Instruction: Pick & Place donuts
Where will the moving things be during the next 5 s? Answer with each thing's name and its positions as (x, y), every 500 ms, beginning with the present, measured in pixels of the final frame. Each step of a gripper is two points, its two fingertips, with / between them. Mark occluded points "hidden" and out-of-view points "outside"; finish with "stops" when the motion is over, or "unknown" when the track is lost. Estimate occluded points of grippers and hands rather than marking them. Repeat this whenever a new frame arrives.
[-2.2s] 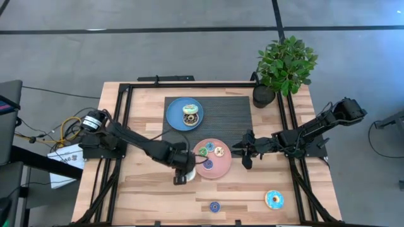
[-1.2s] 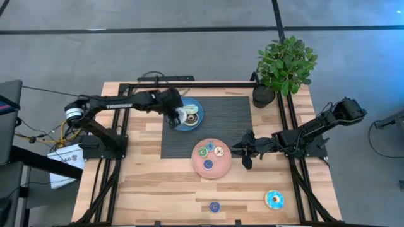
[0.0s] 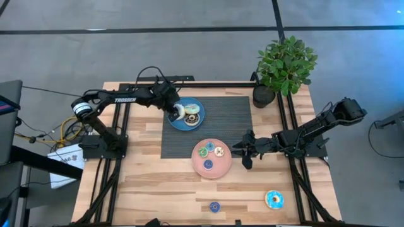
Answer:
robot's left gripper: (175, 106)/(178, 111) (172, 105)/(175, 111) (165, 108)/(170, 114) (165, 134)/(166, 137) (169, 146)/(169, 146) (169, 145)/(169, 145) (167, 145)/(167, 145) (164, 136)/(164, 136) (158, 134)/(158, 134) stops
robot's right gripper: (232, 152)/(233, 147) (232, 152)/(233, 147) (231, 152)/(232, 147) (231, 151)/(232, 146) (223, 152)/(223, 151) (220, 170)/(220, 163) (219, 195)/(221, 181) (219, 196)/(221, 182) (220, 196)/(222, 182) (216, 204)/(215, 189) (216, 212)/(213, 198)

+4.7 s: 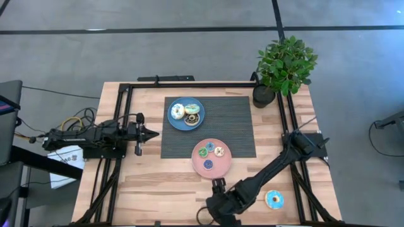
robot's right gripper: (216, 212)/(213, 197) (215, 213)/(212, 199) (213, 214)/(210, 200) (215, 213)/(213, 199) (217, 213)/(215, 200) (217, 212)/(215, 200) (215, 209)/(215, 201) (213, 204)/(212, 198) (210, 177)/(211, 172) (223, 166)/(224, 161) (220, 167)/(221, 162)

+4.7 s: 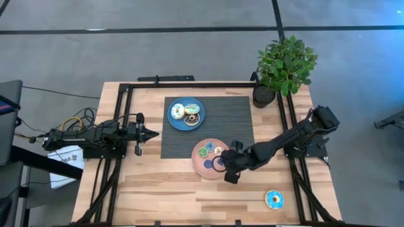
robot's right gripper: (222, 165)/(223, 160) (219, 169)/(220, 164) (216, 165)/(218, 157) (218, 167)/(219, 158) (235, 171)/(238, 165) (250, 185)/(255, 180) (268, 194)/(277, 186) (276, 197)/(281, 186) (277, 195)/(281, 184) (276, 197)/(279, 186) (276, 198)/(279, 189)

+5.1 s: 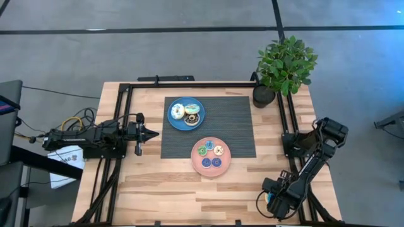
large light blue donut: (274, 199) (243, 178) (202, 149) (179, 125) (180, 118) (180, 118) (181, 120) (181, 120) (181, 120) hidden (181, 121)
robot's right gripper: (276, 197)/(279, 189) (257, 188)/(258, 185) (202, 150)/(203, 147) (183, 119)/(183, 118) (187, 115)/(188, 114) (186, 114)/(188, 112) (187, 118)/(191, 114) (184, 118)/(191, 111) (186, 117)/(192, 110) (184, 116)/(191, 109) (198, 135)/(198, 135)

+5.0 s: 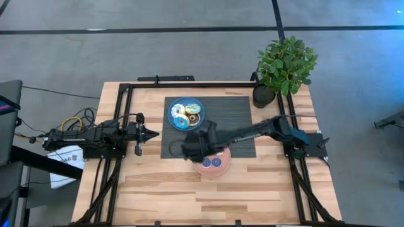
robot's right gripper: (198, 135)/(198, 135) (211, 158)/(211, 158) (228, 143)/(228, 143) (238, 140)/(238, 140) (247, 133)/(247, 133) (254, 133)/(254, 133) stops

